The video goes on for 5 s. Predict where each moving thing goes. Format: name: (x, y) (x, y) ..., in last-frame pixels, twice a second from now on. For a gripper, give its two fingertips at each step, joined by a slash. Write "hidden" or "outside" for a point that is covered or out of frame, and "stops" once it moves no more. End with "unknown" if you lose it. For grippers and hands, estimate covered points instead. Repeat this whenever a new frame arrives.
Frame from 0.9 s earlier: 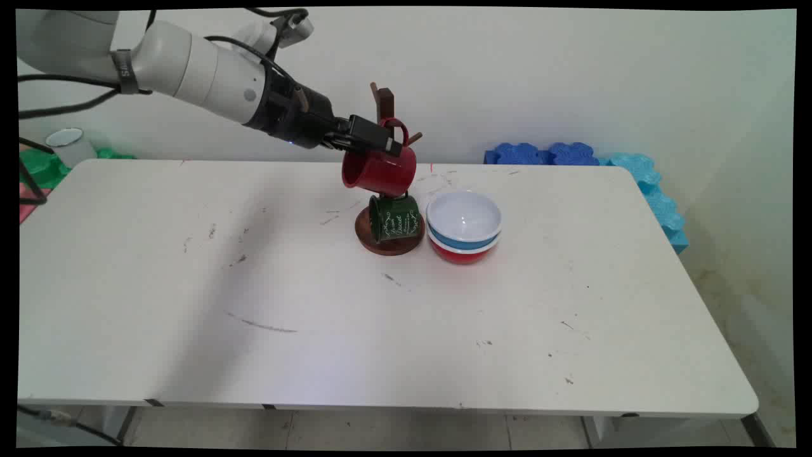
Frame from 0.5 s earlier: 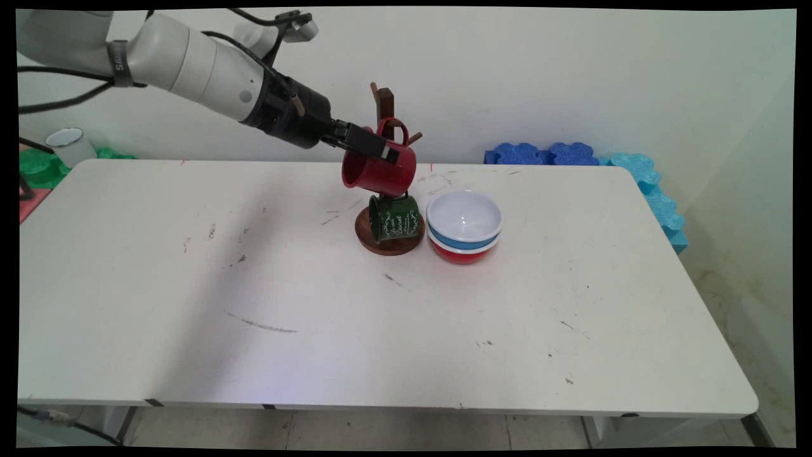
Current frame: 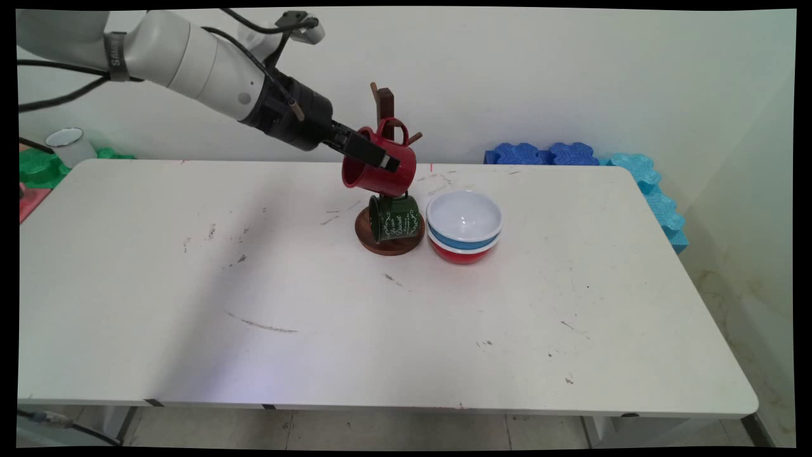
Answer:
red mug: (381, 164) (381, 164) (381, 161) (383, 153) (384, 152) (387, 155) (385, 164) (364, 175) (331, 188) (304, 193) (292, 189)
robot gripper: (398, 166)/(388, 155) (398, 172)/(388, 160) (394, 168)/(387, 160) (388, 164)/(386, 160) (389, 163)/(386, 159) (390, 167)/(388, 163) (388, 178)/(386, 174) (365, 190)/(364, 185) (329, 203)/(329, 198) (299, 209)/(300, 204) (285, 206)/(287, 201)

